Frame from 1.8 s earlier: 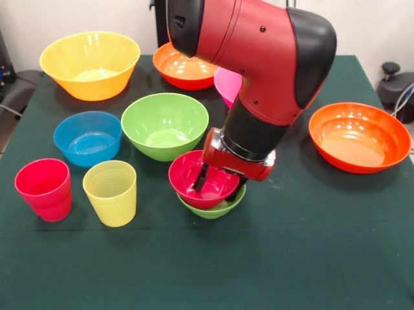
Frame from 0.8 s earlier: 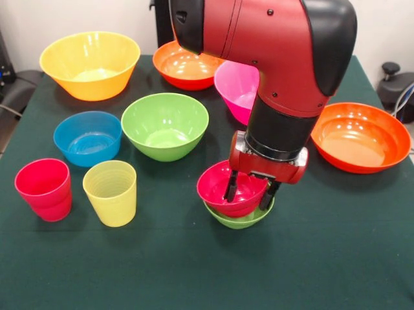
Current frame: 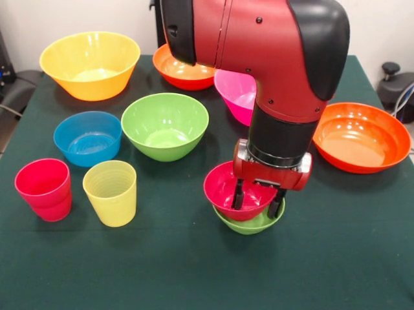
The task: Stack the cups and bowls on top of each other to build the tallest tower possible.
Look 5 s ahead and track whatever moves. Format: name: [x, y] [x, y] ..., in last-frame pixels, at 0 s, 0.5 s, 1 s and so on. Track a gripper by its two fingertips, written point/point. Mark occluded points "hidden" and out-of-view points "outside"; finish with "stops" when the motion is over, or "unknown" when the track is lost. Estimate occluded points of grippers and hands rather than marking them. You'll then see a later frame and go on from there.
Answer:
small pink-red bowl: [241, 191] [247, 197] [253, 203] [259, 205] [272, 210] [276, 212] [278, 214] [279, 218] [283, 225] [289, 227] [289, 227]
small green bowl: [248, 206] [256, 216] [262, 221] [268, 224] [280, 228] [284, 229] [285, 231] [283, 230] [283, 230] [289, 232] [289, 232]
gripper: [269, 216]/[243, 210] [275, 229]/[248, 224] [285, 230]/[257, 225] [290, 230]/[263, 225] [309, 231]/[280, 227] [313, 233]/[284, 230] [316, 234]/[287, 230] [318, 233]/[288, 229] [326, 231]/[295, 228] stops

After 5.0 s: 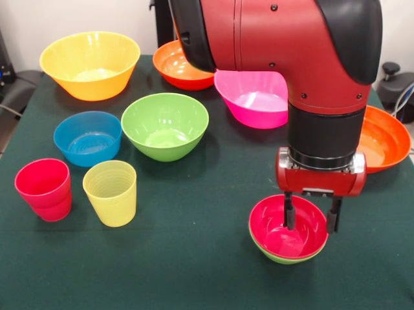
gripper: [329, 231]/[297, 228] [327, 226]/[295, 222] [304, 200]/[271, 196] [250, 175]/[218, 170] [189, 154]/[161, 148] [157, 141]/[133, 134] [157, 133]/[134, 127] [159, 132]/[136, 128] [157, 131]/[133, 127] [152, 131]/[128, 127] [141, 132]/[118, 127]

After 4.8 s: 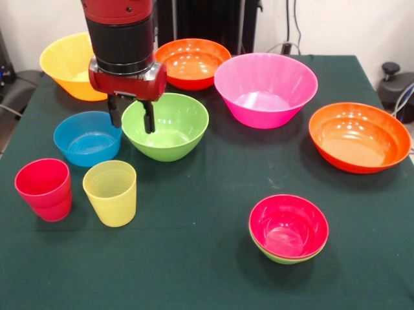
large green bowl: [165, 127] [165, 127] [162, 124] [160, 126] [160, 127] [172, 122] [176, 118] stops
gripper: [146, 131]/[123, 127] [130, 133]/[107, 128] [122, 140]/[100, 136] [117, 153]/[95, 149] [124, 157]/[103, 153] [128, 157]/[106, 154] [134, 158]/[111, 155] [130, 159]/[107, 156] [131, 160]/[108, 157] [130, 157]/[107, 154] [120, 150]/[97, 147]

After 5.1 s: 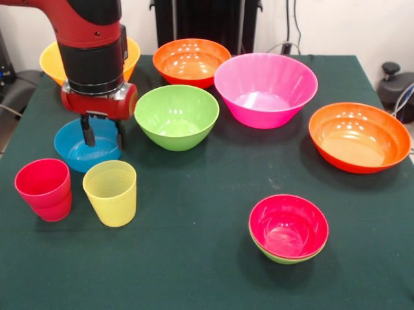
translucent blue bowl: [89, 144] [89, 144] [89, 144] [89, 144] [90, 143] [92, 142] [94, 139] [100, 122] [102, 103] [116, 107] [158, 128]
gripper: [119, 149]/[96, 145] [121, 146]/[99, 143] [127, 151]/[106, 147] [133, 153]/[113, 149] [134, 152]/[114, 148] [127, 150]/[126, 150] [127, 150]/[127, 150] [136, 131]/[136, 131] [142, 112]/[142, 112] [154, 118]/[154, 118] [196, 139]/[196, 139]

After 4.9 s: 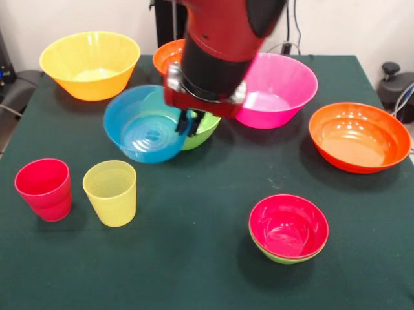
translucent blue bowl: [148, 123] [200, 145] [234, 160] [241, 165] [238, 165] [244, 165] [266, 176] [285, 194] [289, 204] [291, 205] [294, 209]
gripper: [186, 134]/[186, 134] [233, 152]/[233, 152] [262, 168]/[262, 168] [271, 176]/[271, 176] [269, 177]/[269, 177] [273, 177]/[273, 177] [303, 192]/[303, 192] [322, 212]/[322, 212] [320, 222]/[320, 222] [322, 225]/[322, 225] [326, 232]/[326, 232]

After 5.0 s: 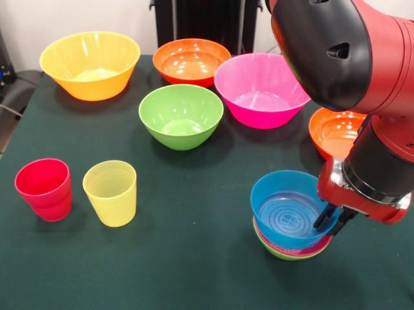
small pink-red bowl: [292, 225] [295, 226] [296, 228] [296, 228] [297, 229] [307, 234] [319, 242] [320, 243] stops
small green bowl: [292, 229] [294, 230] [295, 232] [296, 232] [297, 233] [306, 238] [318, 246] [319, 247] stops
translucent blue bowl: [294, 209] [297, 212] [299, 213] [299, 214] [299, 215] [309, 220] [320, 228] [322, 229] stops
gripper: [327, 233]/[327, 233] [328, 238]/[328, 238] [330, 240]/[330, 240] [330, 240]/[330, 240] [331, 240]/[331, 240] [342, 242]/[342, 242] [358, 253]/[358, 253] stops

